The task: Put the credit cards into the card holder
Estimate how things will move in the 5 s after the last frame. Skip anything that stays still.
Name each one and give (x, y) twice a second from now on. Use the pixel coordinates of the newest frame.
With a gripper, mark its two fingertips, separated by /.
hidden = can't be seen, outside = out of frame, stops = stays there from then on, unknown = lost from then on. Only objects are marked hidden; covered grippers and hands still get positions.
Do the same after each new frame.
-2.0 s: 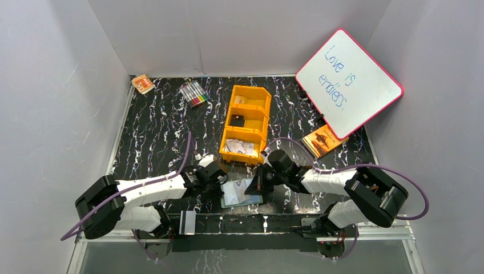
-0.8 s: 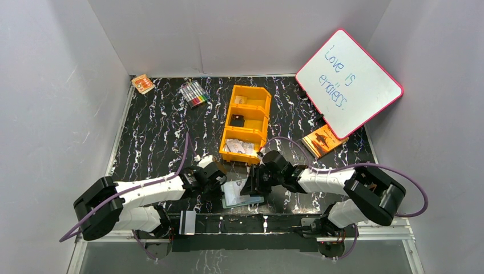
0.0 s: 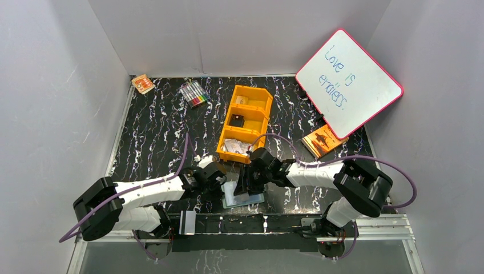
robot's left gripper: (221, 196)/(223, 195) (220, 197)/(223, 196) (220, 197)/(223, 196) (221, 197)/(223, 196) (222, 197)/(223, 196) (222, 197)/(224, 196) (224, 196)/(225, 196) (225, 196)/(226, 196) (226, 196)/(227, 196) (212, 191)/(222, 188) (183, 200)/(199, 190)
robot's right gripper: (234, 193)/(242, 194) (239, 192)/(248, 193) (243, 191)/(252, 192) (247, 191)/(248, 191) (244, 191)/(244, 191) (243, 193)/(243, 193) (241, 194)/(242, 194) (240, 195)/(248, 196) (238, 197)/(245, 198) (239, 187)/(251, 187) (216, 205)/(226, 201)

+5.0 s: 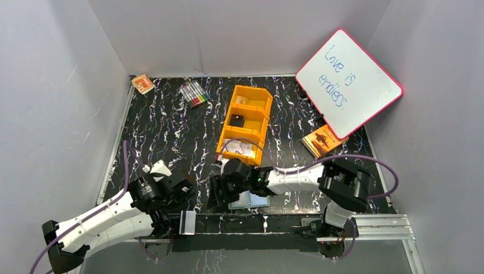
silver credit card with black stripe: (188, 223) (188, 223) (187, 222) (186, 222) (198, 208) (250, 163) (269, 141) (257, 139) (249, 140) (244, 138) (242, 136)
robot's left gripper: (177, 203)/(193, 192) (174, 203)/(188, 190) (174, 202)/(188, 189) (175, 202)/(188, 189) (173, 189)/(185, 175) (205, 147)/(226, 134) (215, 141)/(229, 126) (217, 153)/(231, 145) (216, 139)/(227, 128) (230, 138)/(240, 128) (239, 137)/(240, 137)
robot's right gripper: (207, 207)/(217, 204) (190, 226)/(200, 226) (184, 225)/(193, 228) (189, 227)/(190, 227) (198, 217)/(198, 217) (264, 161)/(264, 161) (274, 140)/(274, 140) (263, 141)/(263, 141) (253, 142)/(253, 142) (250, 134)/(250, 134) (249, 135)/(249, 135)

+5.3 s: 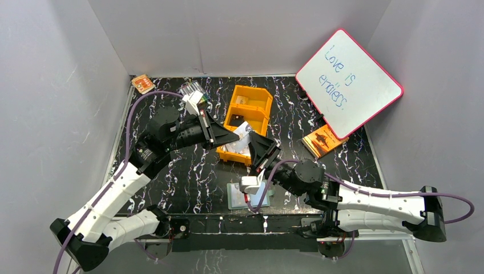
silver credit card with black stripe: (240, 135) (208, 128) (212, 127) (212, 126) (211, 126) (211, 125) (234, 151) (268, 191) (271, 200) stops
robot's left gripper: (238, 137)/(239, 136) (204, 129)/(205, 129) (209, 128)/(209, 128) (208, 124)/(208, 123) (208, 124)/(208, 124) (208, 125)/(208, 125) (207, 130)/(209, 125) (211, 168)/(226, 160) (231, 191)/(250, 189) (246, 189)/(261, 189) (248, 191)/(259, 191)
robot's right gripper: (246, 139)/(249, 132) (234, 145)/(250, 125) (228, 135)/(229, 137) (223, 132)/(222, 135) (216, 129)/(215, 132) (214, 128)/(214, 129) (215, 129)/(215, 129) (259, 165)/(259, 165) (273, 200)/(273, 200) (275, 204)/(275, 204) (278, 204)/(278, 204)

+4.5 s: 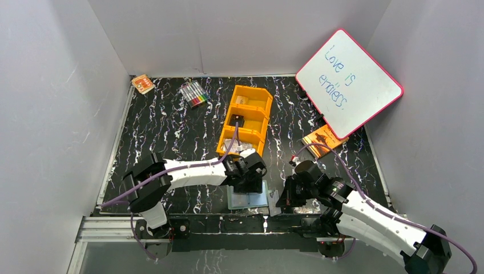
robot's left gripper: (247, 191)/(260, 191) (250, 191)/(253, 191) (250, 191)/(252, 191) (250, 191)/(252, 191) (244, 190)/(262, 190) (245, 190)/(258, 191) (247, 192)/(251, 192) stops
robot's right gripper: (277, 205)/(277, 205) (278, 204)/(278, 204) (278, 205)/(278, 205) (274, 207)/(274, 207) (272, 208)/(272, 208) (271, 207)/(271, 207) (272, 208)/(272, 208) (273, 204)/(273, 204) (267, 202)/(267, 202) stops

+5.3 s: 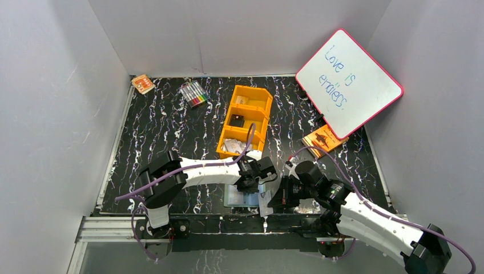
silver credit card with black stripe: (265, 203) (263, 204) (261, 204) (258, 204) (256, 201) (253, 198) (246, 195) (249, 189) (250, 193) stops
robot's left gripper: (247, 192)/(248, 192) (247, 192)/(248, 192) (247, 191)/(249, 191) (242, 188)/(254, 191) (238, 185)/(254, 188) (228, 185)/(245, 185) (227, 186)/(238, 186) (211, 191)/(216, 190) (216, 196)/(220, 195) stops
robot's right gripper: (268, 205)/(268, 205) (269, 208)/(269, 208) (264, 206)/(264, 206) (261, 206)/(261, 206) (258, 201)/(258, 201) (253, 196)/(253, 196) (247, 194)/(247, 194) (255, 198)/(255, 198) (252, 196)/(252, 196) stops

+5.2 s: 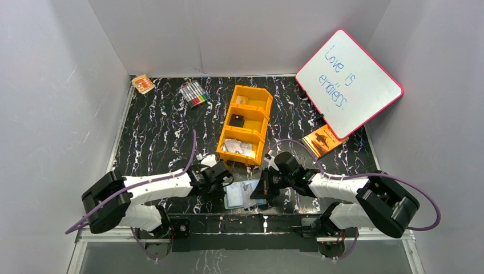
robot's left gripper: (219, 196)/(222, 195) (222, 195)/(225, 194) (223, 194)/(226, 194) (224, 194)/(226, 194) (225, 194)/(227, 194) (225, 194)/(227, 194) (226, 194)/(228, 193) (227, 194)/(228, 194) (228, 194)/(230, 194) stops

